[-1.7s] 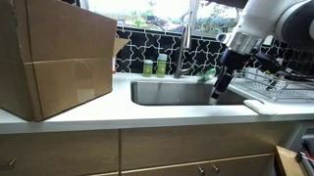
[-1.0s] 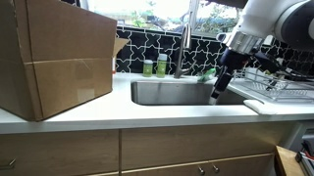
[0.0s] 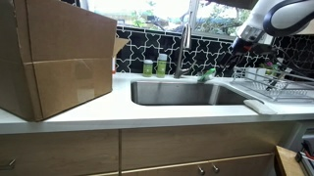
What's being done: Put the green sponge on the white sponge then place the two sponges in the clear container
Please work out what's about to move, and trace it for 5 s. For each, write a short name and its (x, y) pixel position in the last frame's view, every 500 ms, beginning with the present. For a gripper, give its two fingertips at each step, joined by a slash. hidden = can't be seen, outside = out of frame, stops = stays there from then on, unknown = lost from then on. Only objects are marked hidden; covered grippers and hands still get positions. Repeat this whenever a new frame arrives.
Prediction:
green sponge: (207, 75) (207, 75) (207, 75) (207, 75) (207, 75) (207, 75) (207, 75) (207, 72) (209, 65) (212, 59) (222, 60)
gripper: (229, 70)/(220, 72) (230, 67)/(219, 67) (226, 67)/(214, 63) (224, 70)/(212, 65) (217, 70)/(209, 63) (214, 72)/(208, 66) (213, 72)/(210, 70) (212, 70)/(211, 69) (212, 61)/(211, 60) (215, 53)/(215, 53) (226, 54)/(225, 54)

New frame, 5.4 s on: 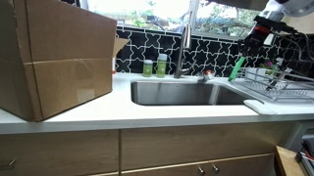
green sponge: (237, 68) (251, 81) (254, 88) (259, 88) (267, 88) (266, 91) (267, 92) (268, 93) (268, 95) (267, 97) (264, 98)
gripper: (241, 63)/(240, 62) (254, 75)/(253, 74) (256, 81)/(256, 80) (260, 80)/(259, 80) (269, 79)/(269, 79) (264, 83)/(265, 82) (267, 82)/(268, 81) (267, 83)/(268, 83) (264, 87)/(264, 86) (263, 88)/(264, 88) (258, 91)/(258, 91)

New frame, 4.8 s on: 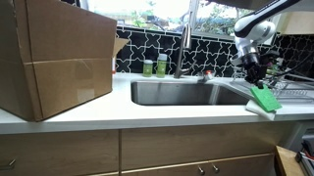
green sponge: (266, 98) (263, 96) (267, 89) (269, 87) (265, 92) (262, 96) (260, 98) (259, 98) (257, 100) stops
white sponge: (261, 110) (259, 109) (256, 107) stops
gripper: (261, 90)/(261, 90) (257, 90)/(257, 90) (262, 79)/(263, 79) (268, 77)/(268, 77) (263, 83)/(264, 83) (258, 87)/(259, 87) (256, 89)/(256, 89) (252, 91)/(256, 88) (249, 92)/(257, 84) (248, 92)/(257, 83) (245, 90)/(254, 81)

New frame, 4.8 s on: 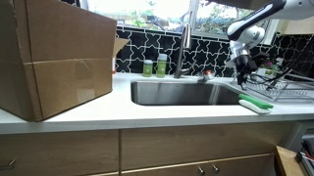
green sponge: (256, 101) (256, 101) (256, 101) (256, 101) (256, 101) (256, 101) (257, 100) (257, 99) (260, 93) (263, 82) (267, 71)
white sponge: (255, 106) (255, 106) (255, 106) (255, 106) (255, 106) (255, 106) (255, 105) (255, 105) (258, 99) (260, 88) (262, 77)
gripper: (246, 90)/(254, 82) (243, 91)/(252, 82) (238, 95)/(248, 87) (237, 102)/(248, 93) (241, 106)/(252, 95) (246, 107)/(256, 95) (248, 106)/(254, 99) (252, 102)/(254, 100) (255, 95)/(257, 93) (261, 80)/(262, 79) (265, 64)/(266, 63)

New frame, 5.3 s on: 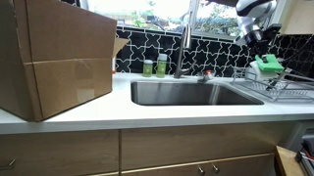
green sponge: (269, 64) (263, 60) (255, 52) (244, 53) (239, 54) (233, 55) (223, 60) (217, 62) (212, 64) (207, 66) (207, 69)
white sponge: (263, 69) (258, 65) (250, 56) (240, 57) (235, 57) (230, 59) (222, 63) (217, 65) (212, 68) (208, 70) (208, 73)
gripper: (265, 65)/(266, 64) (260, 61)/(261, 61) (252, 51)/(253, 51) (244, 52)/(243, 52) (244, 52)/(243, 52) (234, 55)/(233, 55) (225, 59)/(224, 59) (217, 61)/(216, 60) (213, 63)/(212, 62) (210, 66)/(209, 65) (211, 69)/(210, 69)

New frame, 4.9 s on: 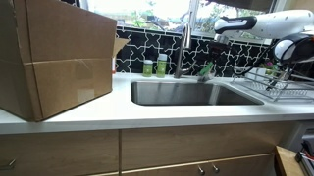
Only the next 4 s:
gripper: (210, 68)/(209, 68) (211, 70)/(208, 69) (215, 70)/(206, 67) (216, 70)/(205, 68) (217, 68)/(206, 65) (220, 60)/(209, 57) (233, 48)/(222, 46) (243, 37)/(231, 35) (252, 28)/(239, 26)

